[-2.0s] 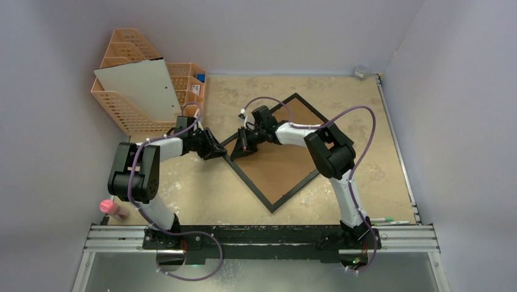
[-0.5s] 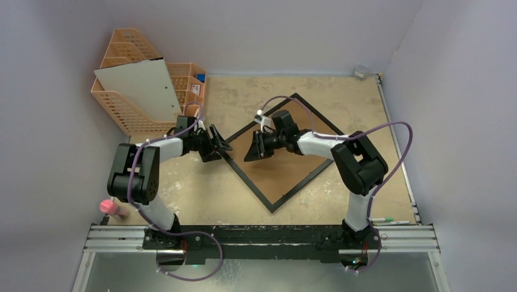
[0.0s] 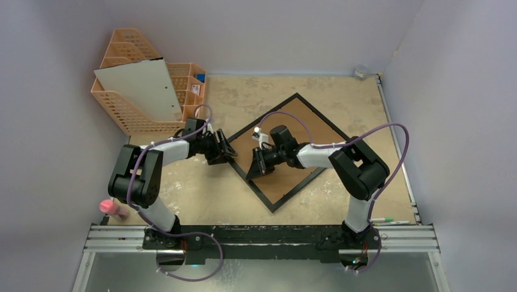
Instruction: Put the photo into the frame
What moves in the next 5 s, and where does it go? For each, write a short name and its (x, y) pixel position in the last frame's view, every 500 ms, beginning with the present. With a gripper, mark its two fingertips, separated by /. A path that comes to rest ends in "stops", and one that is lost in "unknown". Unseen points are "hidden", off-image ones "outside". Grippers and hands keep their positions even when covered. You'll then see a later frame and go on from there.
robot's right gripper: (247, 178)/(248, 177) (249, 180)/(250, 180) (252, 178)/(253, 178) (252, 178)/(253, 178) (252, 178)/(253, 178) (253, 170)/(257, 169) (251, 181)/(252, 180) (251, 180)/(252, 180) (254, 174)/(254, 174) (252, 179)/(254, 178) (254, 181)/(255, 180)

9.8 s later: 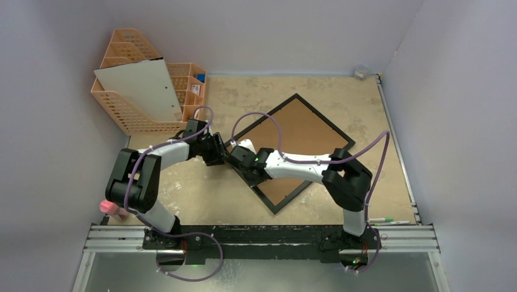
robot's left gripper: (223, 162)/(231, 158) (223, 162)/(231, 158) (220, 147)/(233, 141) (227, 125)/(242, 121) (235, 131)/(245, 128) (233, 154)/(238, 152) (222, 169)/(234, 167) (202, 163)/(217, 158) (198, 171)/(213, 166) (201, 173)/(216, 167) (205, 175)/(220, 169)
robot's right gripper: (259, 182)/(259, 182) (268, 169)/(268, 169) (281, 144)/(294, 145) (320, 154)/(337, 167) (315, 156)/(328, 168) (311, 135)/(325, 144) (319, 120)/(334, 128) (245, 133)/(261, 136) (237, 151)/(249, 152) (244, 154)/(248, 154) (250, 160)/(256, 159)

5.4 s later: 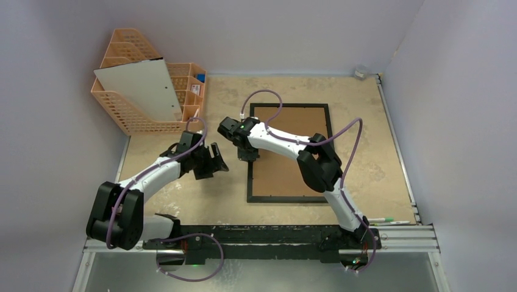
black picture frame: (291, 152) (291, 150) (290, 149) (292, 149) (290, 138) (287, 133) (285, 136) (285, 138) stops
robot's left gripper: (213, 175)/(228, 168) (231, 171)/(243, 165) (245, 177)/(253, 168) (252, 175)/(254, 172) (250, 161)/(252, 158) (242, 143)/(246, 141) (242, 148)/(246, 146) (241, 150)/(245, 148) (241, 153)/(245, 152) stops
robot's right gripper: (252, 160)/(252, 160) (252, 157)/(253, 157) (250, 154)/(250, 154) (248, 148)/(249, 148) (251, 139)/(267, 144) (255, 110)/(276, 118) (251, 112)/(272, 117) (246, 118)/(267, 120) (248, 118)/(262, 118) (247, 122)/(264, 122) (295, 97)/(313, 107)

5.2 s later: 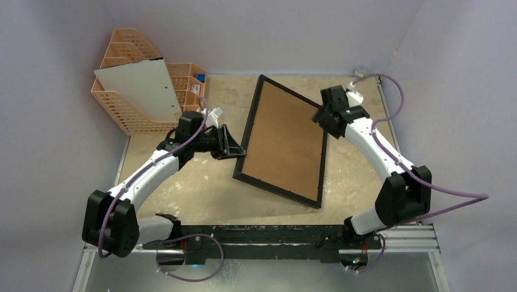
black picture frame: (285, 140) (286, 139) (285, 137) (281, 132) (269, 119) (251, 107) (241, 100) (255, 105) (262, 108) (266, 129) (269, 140)
robot's left gripper: (242, 154)/(246, 152) (243, 151)/(247, 149) (246, 150)/(249, 148) (253, 148)/(258, 145) (246, 129)/(251, 128) (222, 99)/(230, 101) (230, 98)/(238, 101) (253, 113)/(259, 117) (256, 120)/(262, 124) (265, 134)/(279, 143) (266, 130)/(281, 136)
robot's right gripper: (318, 120)/(331, 130) (331, 156)/(336, 160) (324, 149)/(328, 152) (317, 143)/(321, 146) (310, 143)/(319, 149) (310, 131)/(322, 139) (296, 111)/(307, 121) (289, 74)/(296, 91) (287, 78)/(294, 90) (302, 118)/(305, 123) (308, 153)/(311, 156)

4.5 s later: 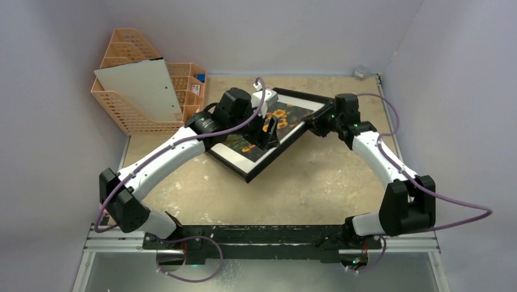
black picture frame: (266, 129) (269, 140) (270, 148) (270, 152) (270, 151) (271, 150) (275, 151) stops
robot's left gripper: (265, 134)/(279, 143) (266, 130)/(281, 136) (244, 139)/(262, 140) (233, 129)/(252, 130) (230, 121)/(247, 124) (235, 128)/(242, 129) (238, 167)/(245, 168) (229, 137)/(247, 140) (244, 104)/(261, 106) (246, 100)/(262, 102) (245, 112)/(256, 112)
robot's right gripper: (303, 119)/(305, 124) (308, 153)/(311, 157) (308, 159)/(312, 164) (313, 158)/(324, 169) (312, 159)/(322, 171) (309, 143)/(318, 154) (302, 113)/(311, 122) (317, 94)/(329, 106) (313, 154)/(326, 166) (308, 193)/(324, 204) (310, 182)/(326, 193)

